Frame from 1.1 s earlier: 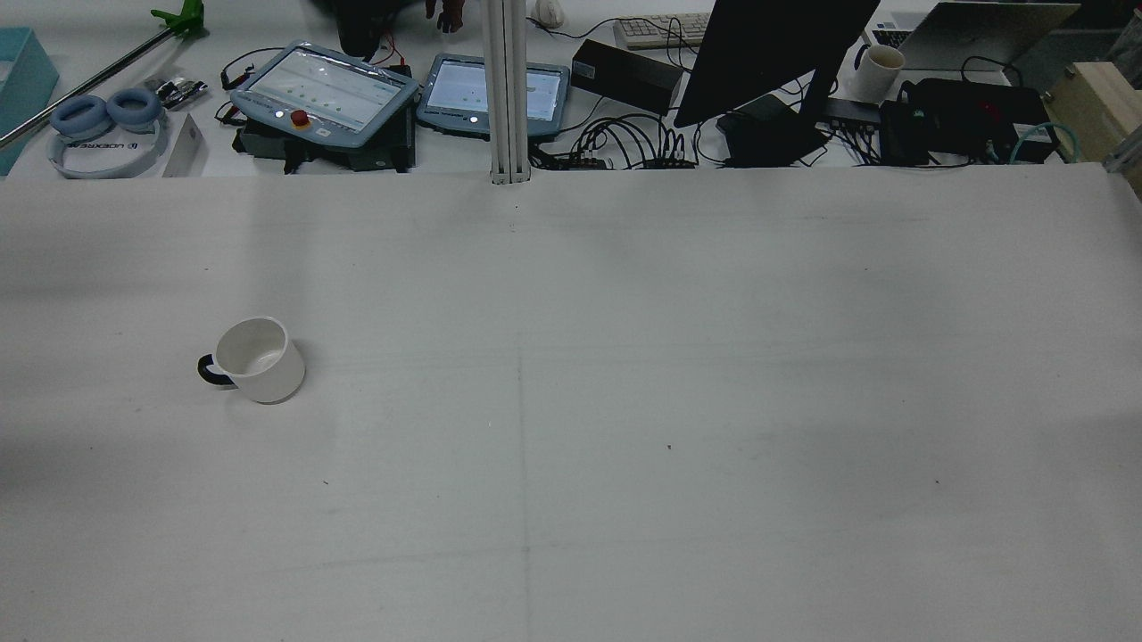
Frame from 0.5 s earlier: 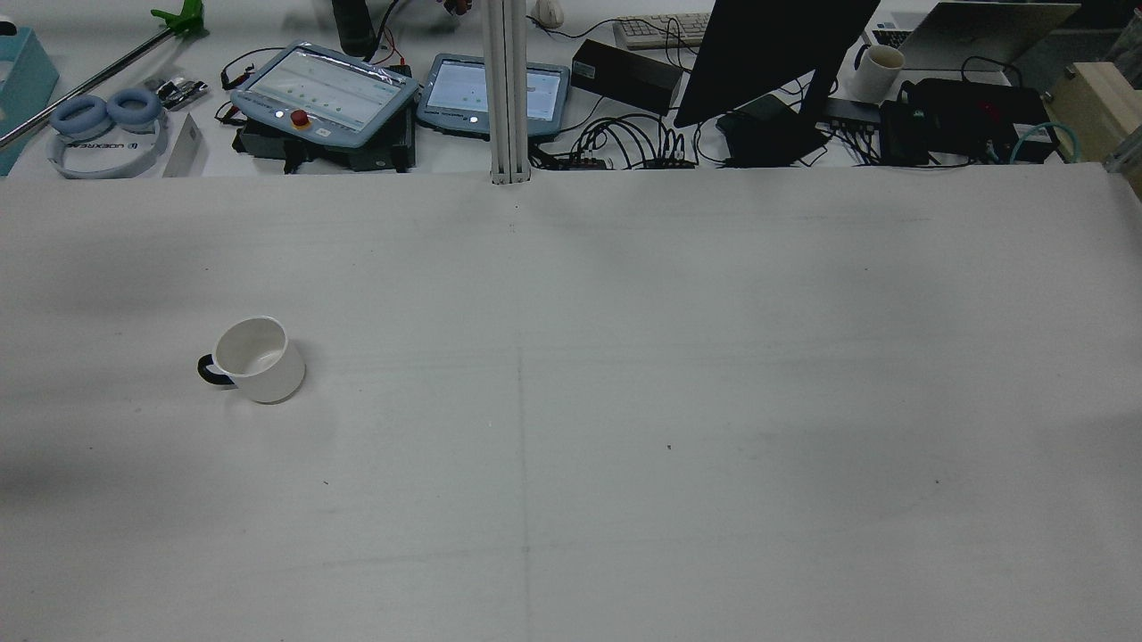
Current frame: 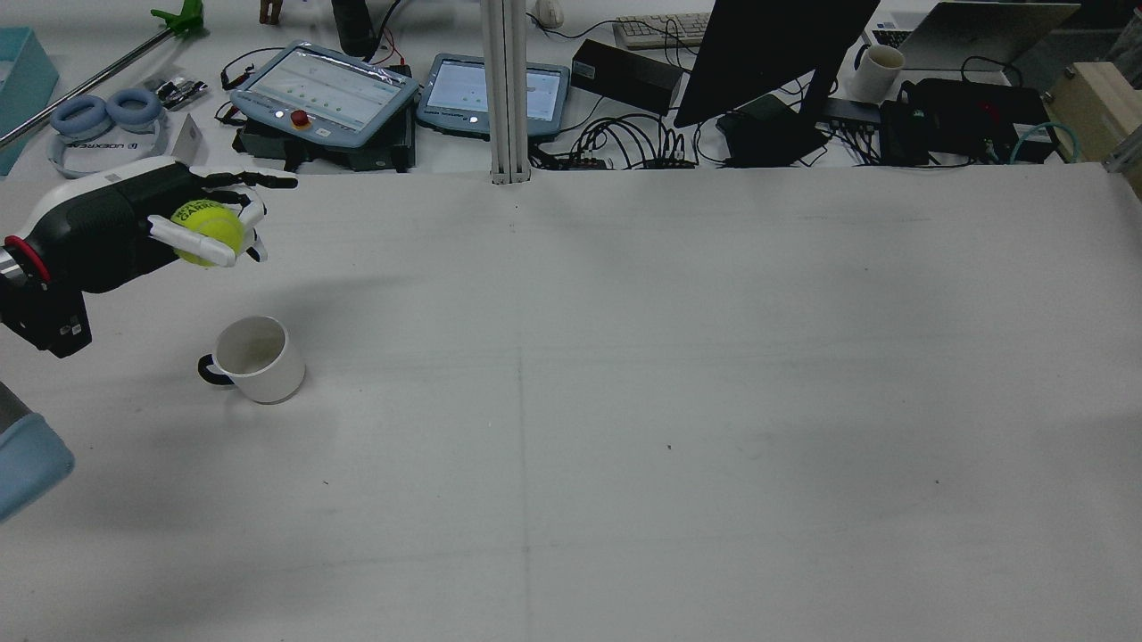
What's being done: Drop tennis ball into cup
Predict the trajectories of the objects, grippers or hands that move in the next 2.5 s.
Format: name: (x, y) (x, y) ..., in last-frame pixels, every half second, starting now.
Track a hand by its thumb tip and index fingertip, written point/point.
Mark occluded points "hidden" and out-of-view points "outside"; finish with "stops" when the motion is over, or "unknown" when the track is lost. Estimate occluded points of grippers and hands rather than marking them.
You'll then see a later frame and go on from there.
yellow tennis ball: (207, 232) (230, 264) (237, 301) (249, 344) (256, 355) (259, 355)
black and white robot hand: (230, 259)/(260, 257) (269, 285)/(282, 285) (267, 287)/(280, 285) (260, 284)/(280, 246) (262, 280)/(289, 207) outside

